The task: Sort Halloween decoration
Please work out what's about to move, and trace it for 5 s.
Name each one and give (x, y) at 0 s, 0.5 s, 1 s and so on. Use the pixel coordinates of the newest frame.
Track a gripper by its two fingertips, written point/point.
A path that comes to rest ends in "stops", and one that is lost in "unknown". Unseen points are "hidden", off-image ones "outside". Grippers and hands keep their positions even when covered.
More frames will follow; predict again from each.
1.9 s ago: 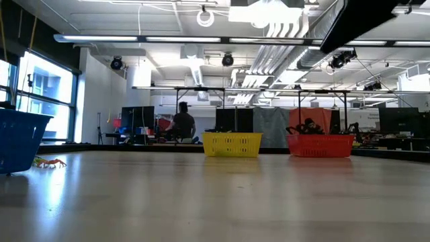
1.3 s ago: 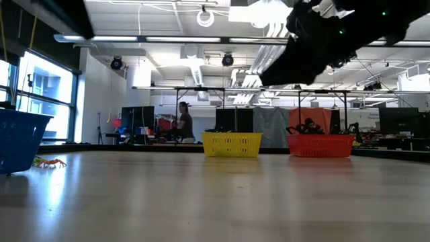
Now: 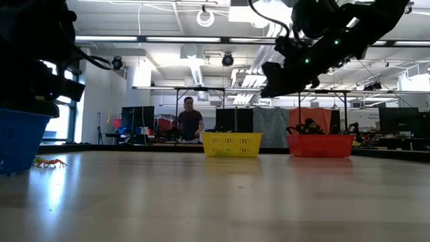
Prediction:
small black toy bug: hidden hidden hidden hidden hidden hidden hidden hidden (160, 84) (192, 68) (211, 57)
robot's left gripper: (21, 153)/(23, 156) (32, 151)/(34, 154) (40, 149)/(42, 153) (41, 149)/(46, 153) (29, 161)/(36, 166) (25, 163)/(37, 166) (35, 165)/(36, 165) (66, 141)/(66, 141) (147, 92)/(147, 92) (203, 60)/(203, 60) (214, 53)/(214, 53)

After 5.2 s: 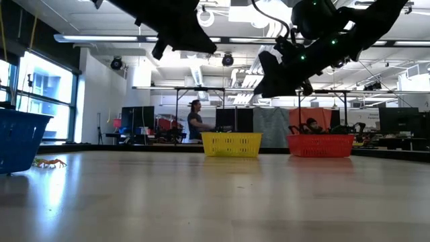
small black toy bug: (212, 54) (215, 46) (214, 47) (211, 48) (211, 46) (211, 42) (211, 41) (209, 40) (217, 53) (227, 69) hidden
robot's left gripper: (215, 51)/(215, 51) (218, 41)/(218, 41) (218, 42)/(218, 42) (214, 44)/(214, 44) (217, 40)/(217, 40) (218, 34)/(218, 34) (217, 34)/(217, 34) (217, 33)/(219, 30) (214, 35)/(220, 28) (215, 32)/(221, 24) (211, 39)/(218, 33)
robot's right gripper: (254, 94)/(261, 97) (249, 89)/(256, 96) (247, 56)/(256, 62) (216, 55)/(224, 61) (207, 45)/(215, 52) (205, 41)/(211, 48) (204, 40)/(206, 43) (205, 41)/(205, 41) (206, 44)/(207, 44) (224, 69)/(224, 69) (310, 112)/(310, 112)

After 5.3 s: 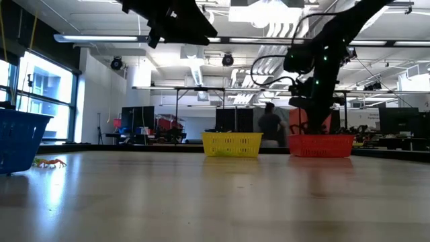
black toy spider: hidden hidden hidden hidden hidden hidden hidden hidden (120, 106) (175, 46) (209, 8)
robot's left gripper: (210, 41)/(217, 34) (209, 42)/(216, 36) (190, 63)/(194, 57) (48, 120)/(49, 120) (12, 140)/(13, 142) (15, 157)/(17, 160) (15, 165)/(18, 168) (30, 161)/(30, 161) (106, 113)/(106, 113) (194, 27)/(194, 27) (203, 2)/(203, 2)
robot's right gripper: (311, 132)/(311, 132) (311, 134)/(314, 134) (306, 120)/(313, 122) (276, 71)/(279, 79) (273, 61)/(277, 68) (270, 67)/(274, 72) (267, 65)/(271, 70) (266, 64)/(270, 69) (257, 55)/(262, 62) (223, 25)/(226, 33) (221, 3)/(220, 9)

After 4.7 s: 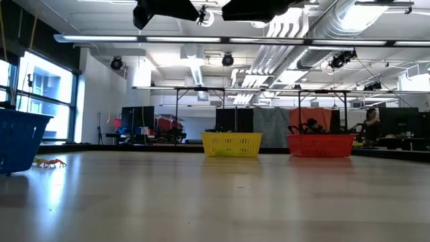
black toy spider: (202, 16) (216, 1) (217, 1) (212, 2) (214, 6) (214, 6) (215, 9) (238, 46) hidden hidden hidden
robot's left gripper: (198, 17)/(198, 17) outside outside outside outside outside outside outside outside outside (179, 16)/(180, 5)
robot's right gripper: (222, 12)/(223, 18) outside outside (223, 4)/(221, 10) outside outside/(207, 0) outside (223, 37)/(223, 37) (290, 97)/(290, 97) (319, 128)/(320, 128) (309, 125)/(315, 127)

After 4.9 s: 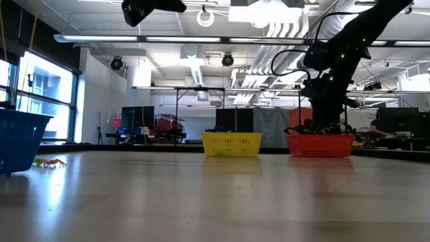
orange toy spider: (52, 163) (52, 163) (52, 163) (53, 163) (59, 163) (70, 162) (78, 162) (85, 161) (118, 159) (133, 160) (136, 163)
robot's left gripper: (187, 5)/outside (89, 89)/(90, 85) (56, 116)/(53, 114) (46, 147)/(43, 144) (57, 159)/(52, 159) (65, 163)/(60, 163) (93, 137)/(88, 136) (78, 152)/(72, 153) (76, 166)/(72, 167) (77, 166)/(77, 166) (124, 138)/(123, 137)
robot's right gripper: (314, 128)/(321, 128) (285, 88)/(287, 95) (276, 76)/(277, 82) (275, 74)/(276, 80) stops

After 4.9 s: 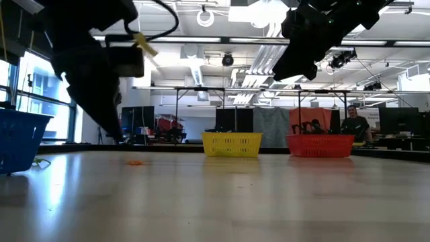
orange toy spider: (136, 163) (136, 163) (136, 163) (135, 163) (131, 162) (130, 151) (133, 136) hidden hidden hidden hidden
robot's left gripper: (117, 142)/(117, 142) (138, 131)/(133, 128) (150, 144)/(147, 145) (138, 169)/(137, 169) (127, 173)/(127, 173) (130, 161)/(130, 161) (151, 97)/(151, 97) outside outside outside outside
robot's right gripper: (273, 72)/(274, 79) (273, 72)/(274, 79) (273, 72)/(274, 79) (273, 72)/(275, 79) (273, 72)/(274, 79) (273, 72)/(274, 79) (273, 72)/(274, 79) (273, 72)/(275, 79) (273, 78)/(276, 85) (283, 96)/(286, 103) (282, 94)/(285, 101)

